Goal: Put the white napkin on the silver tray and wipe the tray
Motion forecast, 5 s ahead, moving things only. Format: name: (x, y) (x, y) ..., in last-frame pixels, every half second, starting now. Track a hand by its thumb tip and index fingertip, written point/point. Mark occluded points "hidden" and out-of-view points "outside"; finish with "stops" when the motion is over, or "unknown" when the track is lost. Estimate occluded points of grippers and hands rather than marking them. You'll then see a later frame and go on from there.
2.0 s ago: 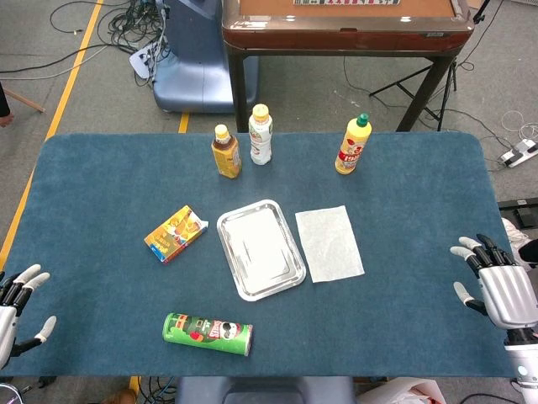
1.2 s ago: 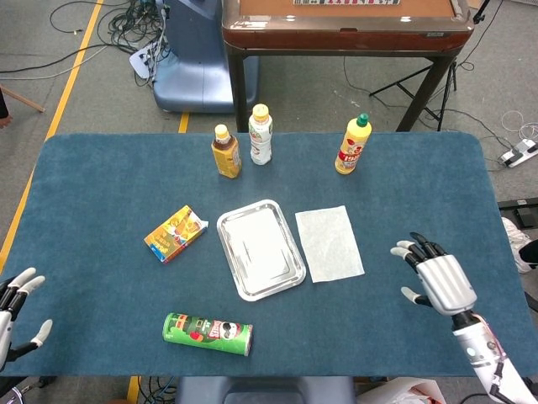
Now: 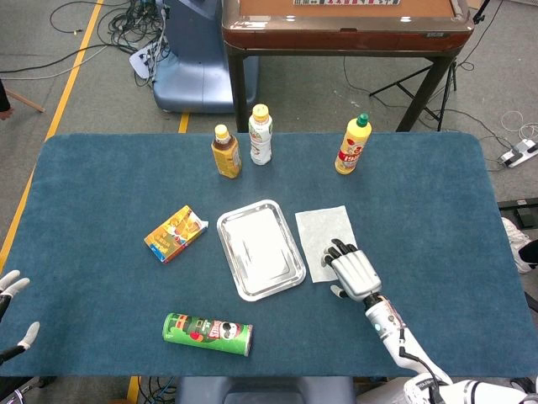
white napkin: (330, 243) (330, 243) (330, 243) (331, 242) (332, 242) (333, 240) (333, 236) (330, 225) (290, 223) (259, 240) (263, 248)
right robot hand: (332, 287)/(323, 264) (322, 285)/(312, 263) (315, 285)/(305, 264) (319, 278)/(311, 258) (320, 275)/(314, 258) (324, 273)/(320, 259) (328, 262)/(326, 253) (325, 232)/(322, 217) (281, 230)/(273, 214) (263, 254)/(253, 240) (269, 264)/(260, 252)

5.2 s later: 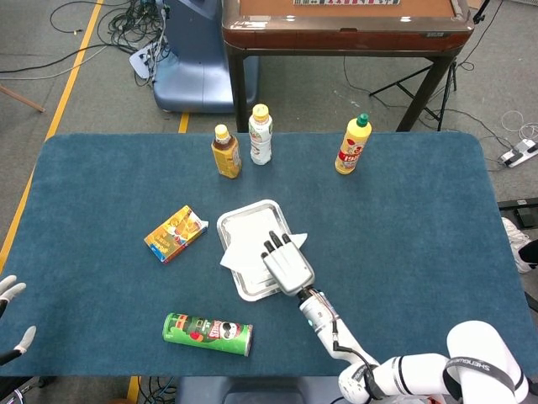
left robot hand: (34, 327)/(25, 285) (35, 328)/(26, 285) (31, 329)/(22, 286) (26, 331)/(16, 288) (24, 331)/(14, 289) (22, 333)/(12, 290) (18, 336)/(5, 293) (13, 338)/(2, 296) stops
right robot hand: (271, 268)/(262, 256) (268, 271)/(259, 259) (261, 274)/(251, 261) (256, 268)/(245, 253) (256, 258)/(244, 242) (242, 262)/(227, 240) (231, 267)/(214, 244) (228, 268)/(212, 246) (228, 267)/(213, 244) (231, 261)/(217, 238) (237, 254)/(223, 231)

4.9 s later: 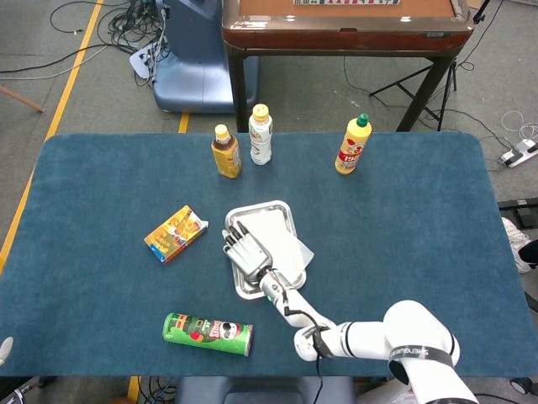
left robot hand: (12, 338)/(0, 297) (13, 337)/(1, 295) (12, 337)/(0, 295) (20, 334)/(8, 293) (25, 333)/(14, 292) (25, 334)/(15, 292) (24, 335)/(14, 293) (21, 336)/(10, 294) (18, 336)/(6, 295) (15, 338)/(2, 296) (12, 338)/(0, 297)
right robot hand: (236, 255)/(223, 231) (240, 251)/(227, 226) (254, 249)/(239, 222) (294, 255)/(280, 228) (311, 255)/(298, 229) (315, 258)/(302, 233) (312, 263)/(298, 239) (304, 268)/(290, 245) (290, 268)/(273, 244) (260, 278)/(243, 255) (254, 279)/(238, 256)

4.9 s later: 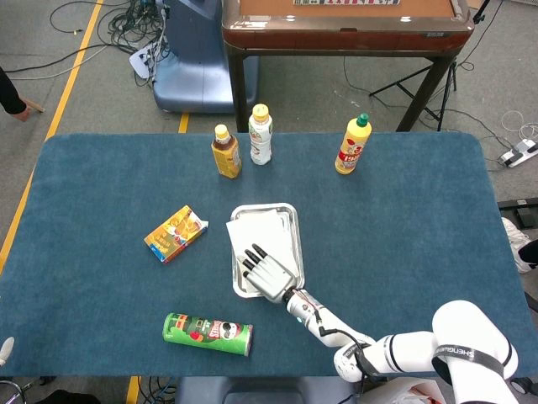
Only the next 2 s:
left robot hand: (13, 338)/(0, 297) (11, 339)/(0, 297) (10, 338)/(0, 297) (14, 332)/(3, 292) (28, 323)/(18, 282)
right robot hand: (255, 279)/(238, 257) (253, 277)/(238, 255) (255, 273)/(239, 250) (280, 261)/(264, 233) (360, 257)/(343, 223)

